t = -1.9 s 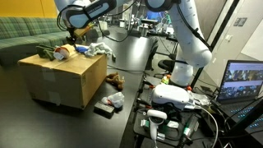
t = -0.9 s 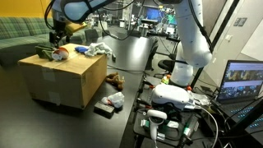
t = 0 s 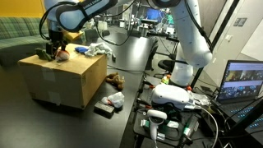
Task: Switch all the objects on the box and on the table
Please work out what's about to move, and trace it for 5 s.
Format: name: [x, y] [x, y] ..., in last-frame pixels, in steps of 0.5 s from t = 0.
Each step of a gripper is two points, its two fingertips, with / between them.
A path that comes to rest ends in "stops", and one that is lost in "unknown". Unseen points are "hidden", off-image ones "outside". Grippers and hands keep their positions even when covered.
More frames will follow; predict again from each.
red plush radish with green leaves: [53, 54] [54, 53] [53, 54] [56, 53] [72, 54] [92, 60] [99, 90] [89, 120] [74, 135] [62, 141] [63, 141]
gripper: [63, 52]/[54, 58] [63, 52]/[58, 58] [61, 54]/[60, 56] [63, 51]/[62, 52] [79, 48]/[79, 49] [100, 59]/[100, 60] [108, 84]/[109, 86] [98, 115]/[99, 117] [83, 129]/[84, 134] [76, 124]/[77, 138] [83, 114]/[83, 129]

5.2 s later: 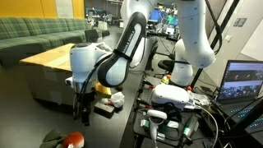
black whiteboard eraser: [104, 109] [104, 109] [104, 109] [104, 109] [104, 110] [104, 110] [105, 109] [104, 109] [104, 99] [103, 88] [100, 67]
gripper: [88, 111]/[87, 125] [99, 103]/[96, 115] [106, 102]/[103, 114] [110, 103]/[107, 114] [112, 107]/[107, 118] [112, 108]/[107, 118] [110, 106]/[106, 116] [109, 108]/[106, 115] [107, 107]/[106, 111] [112, 92]/[112, 95] [112, 68]/[112, 70]

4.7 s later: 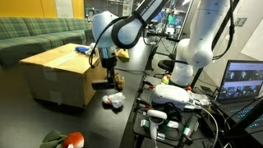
black whiteboard eraser: [103, 85] [99, 59] [84, 49] [69, 59] [59, 57] [59, 54] [65, 52] [66, 53] stops
gripper: [113, 84]/[113, 87] [110, 60]/[109, 62] [95, 51]/[94, 54] [79, 60]/[77, 63] [69, 58]/[67, 61] [69, 57]/[66, 60] [76, 53]/[73, 55] [77, 52]/[72, 57] [77, 44]/[69, 52] [90, 31]/[83, 37] [111, 27]/[105, 31]

